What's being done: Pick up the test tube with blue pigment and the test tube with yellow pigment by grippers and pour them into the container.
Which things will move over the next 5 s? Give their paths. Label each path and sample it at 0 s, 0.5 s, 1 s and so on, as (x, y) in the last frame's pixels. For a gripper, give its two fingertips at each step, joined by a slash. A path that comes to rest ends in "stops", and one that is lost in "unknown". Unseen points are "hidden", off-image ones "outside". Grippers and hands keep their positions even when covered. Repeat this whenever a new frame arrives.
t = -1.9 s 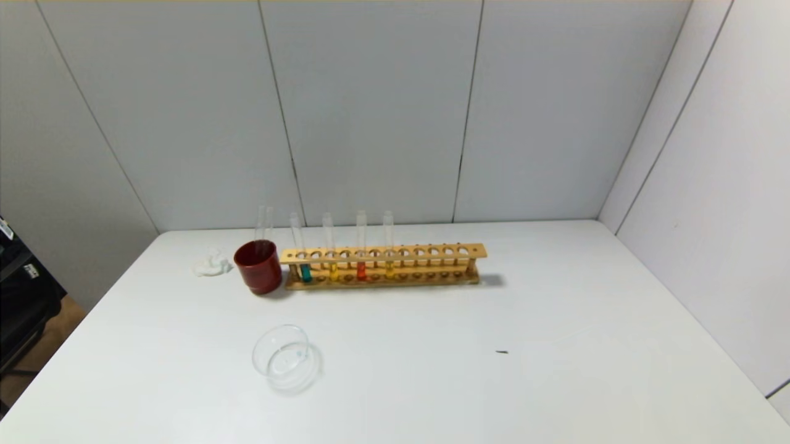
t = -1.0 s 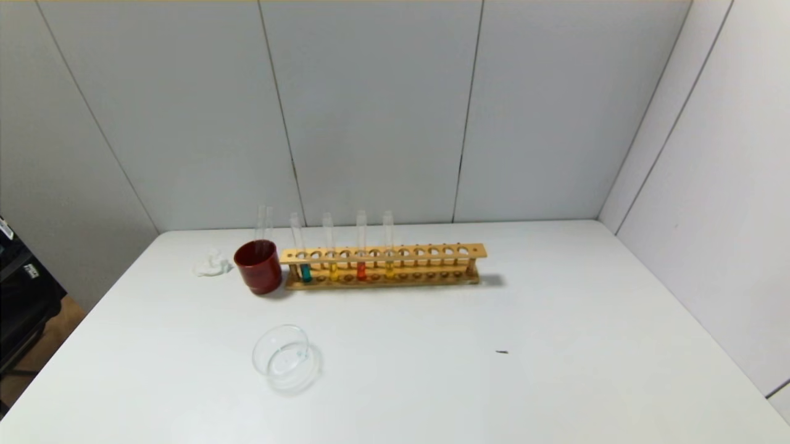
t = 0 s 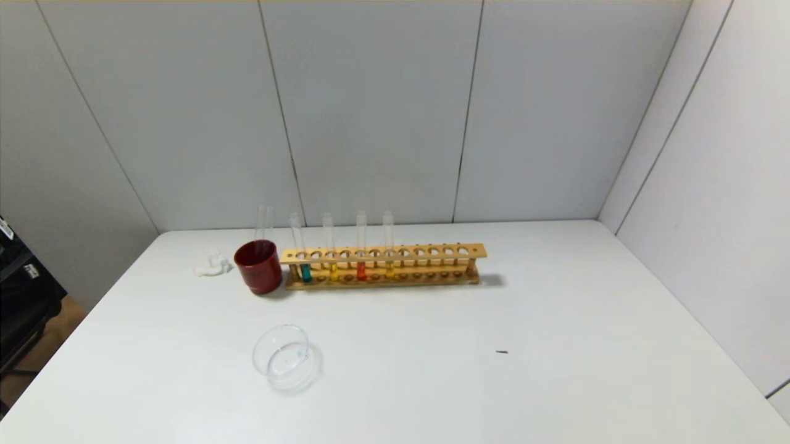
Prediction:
test tube with blue pigment: (300, 248) (300, 248) (300, 248) (300, 248) (300, 248) (300, 248) (300, 248) (300, 248) (299, 248) (297, 241) (284, 208)
robot's left gripper: outside (15, 214)/(94, 230) (179, 213)/(236, 219) (239, 231)/(285, 232) (266, 234)/(308, 236) (278, 231)/(318, 232) (281, 235)/(321, 237) (286, 237)/(317, 238) (300, 239)/(307, 240) (300, 238)/(307, 238) (286, 201)/(293, 201)

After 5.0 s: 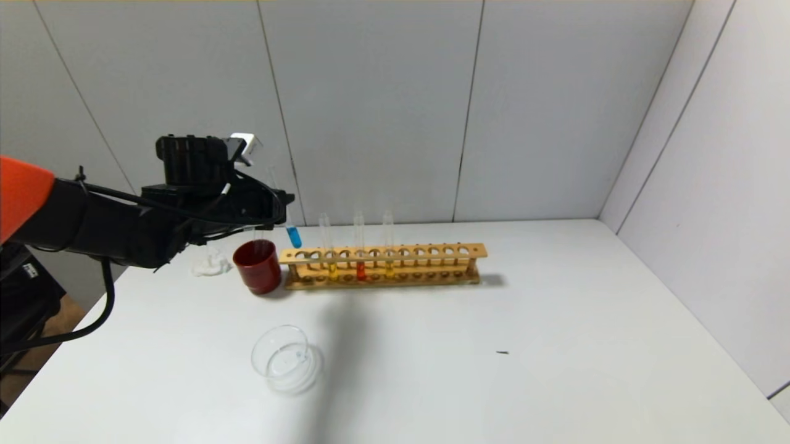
test tube with blue pigment: (284, 208) (243, 192) (215, 241) (207, 255) (201, 280) (201, 287) (213, 289) (221, 288) (224, 284) (230, 284) (241, 290)
robot's left gripper: (286, 201)/(293, 201) (250, 176)/(258, 179) (224, 227)/(230, 232) (218, 251)/(222, 260) (213, 278)/(217, 288) (213, 282)/(215, 293) (225, 285)/(226, 296) (235, 289)/(235, 299) (241, 288)/(240, 298) (243, 283)/(242, 292) (254, 291)/(252, 300)

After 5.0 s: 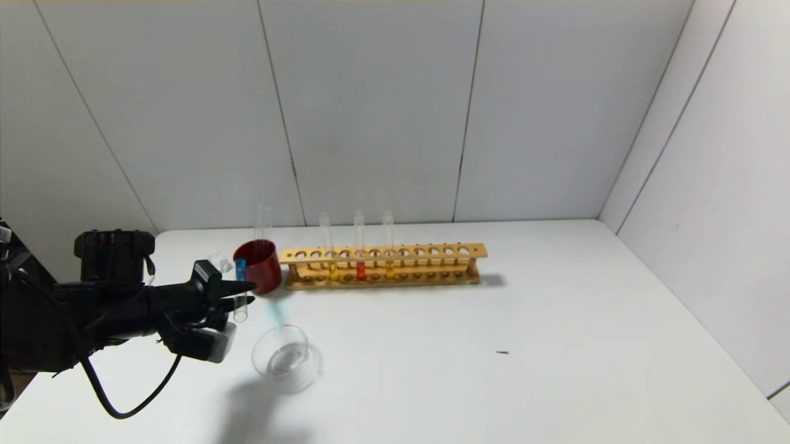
test tube with blue pigment: (241, 290) (246, 283) (257, 287) (258, 289) stops
robot's left gripper: (254, 291)/(252, 300) (259, 281)/(257, 288) (270, 291)/(268, 299) (272, 293)/(269, 300) stops

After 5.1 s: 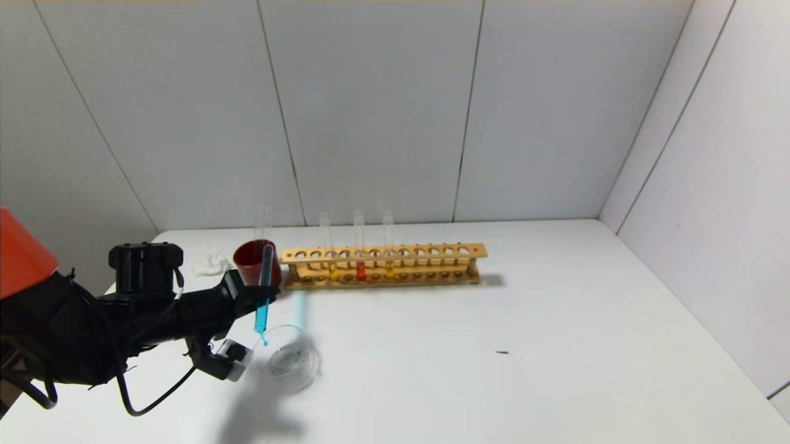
test tube with blue pigment: (264, 289) (273, 284) (277, 280) (277, 278) (274, 272) (270, 263) (267, 256) (264, 257) (256, 258) (226, 244) (205, 234)
robot's left gripper: (277, 295)/(274, 301) (288, 289)/(284, 294) (289, 288)/(285, 293) (289, 286)/(285, 291) (285, 281)/(281, 285) (281, 271)/(278, 275) (279, 268)/(275, 271) (277, 268)/(273, 271) (270, 265)/(267, 271) (228, 227)/(230, 236) (211, 221)/(219, 227)

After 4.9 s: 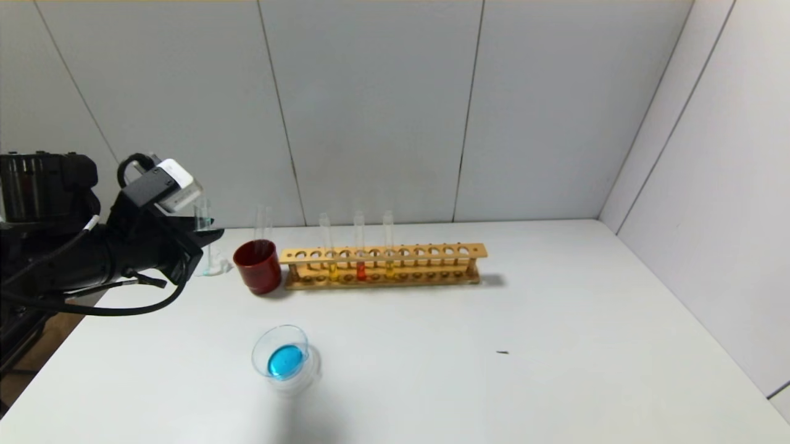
test tube with blue pigment: (205, 237) (204, 213) (210, 209) (220, 217) (231, 224) (236, 234) (239, 246) (242, 257) stops
robot's left gripper: (212, 226)/(220, 232) (208, 197)/(217, 199) (209, 192)/(217, 192) (221, 203)/(228, 203) (226, 211)/(233, 211) (233, 216)/(240, 216) (238, 220)/(244, 220) (232, 223)/(253, 223) (218, 211)/(259, 213) (202, 210)/(249, 212) (175, 273)/(228, 276)

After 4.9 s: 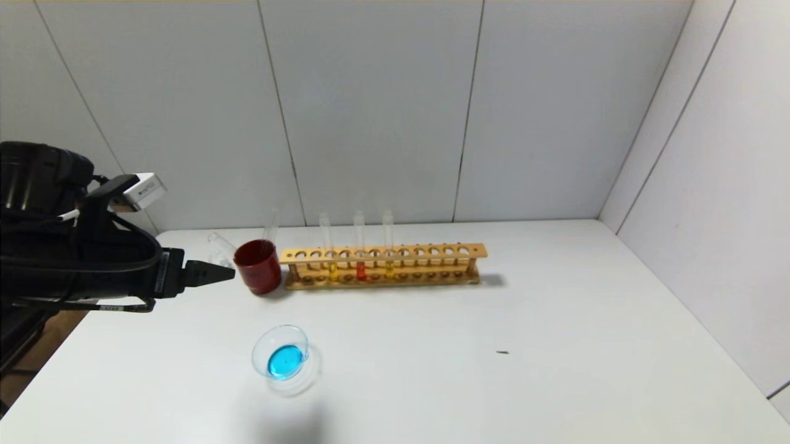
robot's left gripper: (176, 271)/(229, 274) (177, 265)/(230, 273) (178, 280)/(232, 295) (178, 277)/(233, 292) (191, 271)/(243, 286) (207, 254)/(255, 267) (259, 252)/(303, 263) (292, 250)/(332, 260) (303, 236)/(342, 245) (308, 236)/(347, 245) (322, 239)/(341, 243)

